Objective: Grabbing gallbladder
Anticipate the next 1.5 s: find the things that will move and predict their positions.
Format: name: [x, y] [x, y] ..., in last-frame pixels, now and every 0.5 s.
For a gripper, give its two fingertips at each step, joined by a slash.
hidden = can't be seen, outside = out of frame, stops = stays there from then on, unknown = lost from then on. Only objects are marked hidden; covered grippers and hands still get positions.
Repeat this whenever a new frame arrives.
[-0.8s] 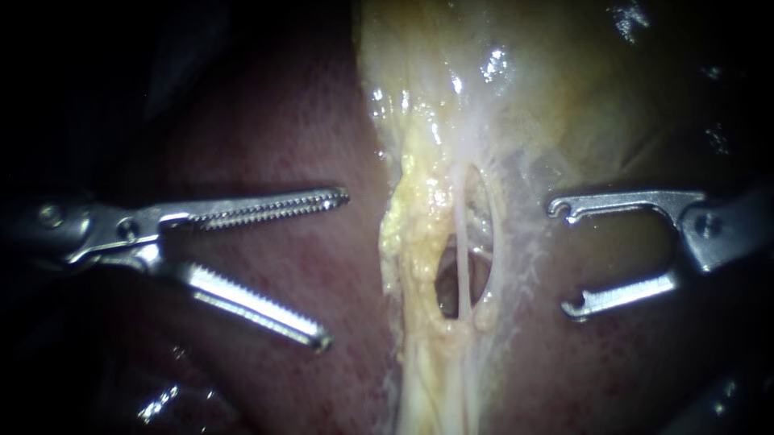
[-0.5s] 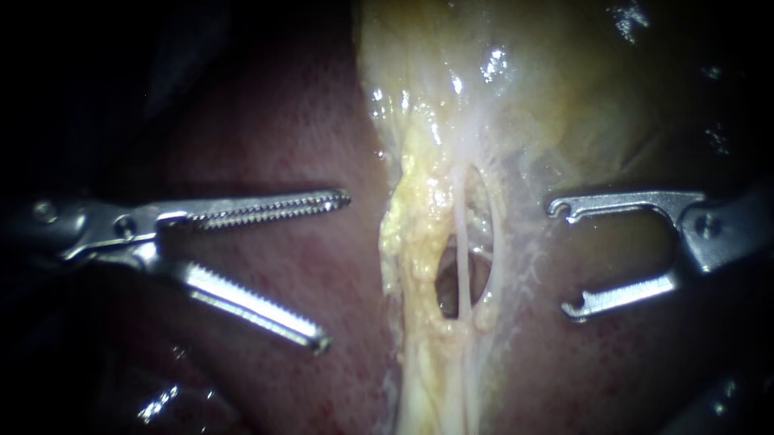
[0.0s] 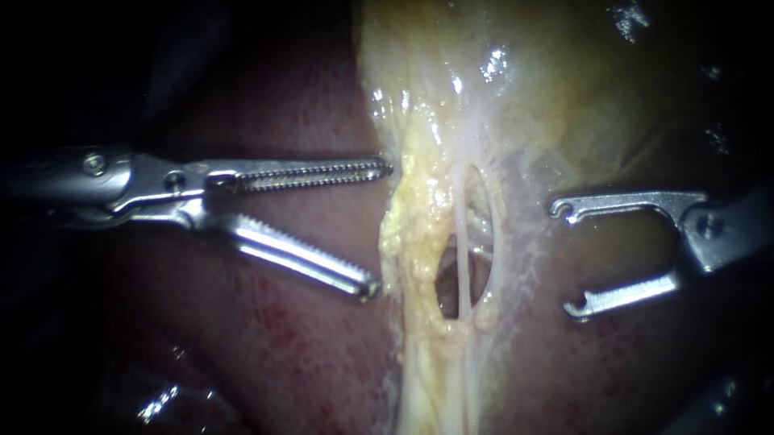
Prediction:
left gripper: [391, 167]/[376, 291] [410, 174]/[404, 274] [422, 209]/[418, 220] [415, 211]/[411, 222]

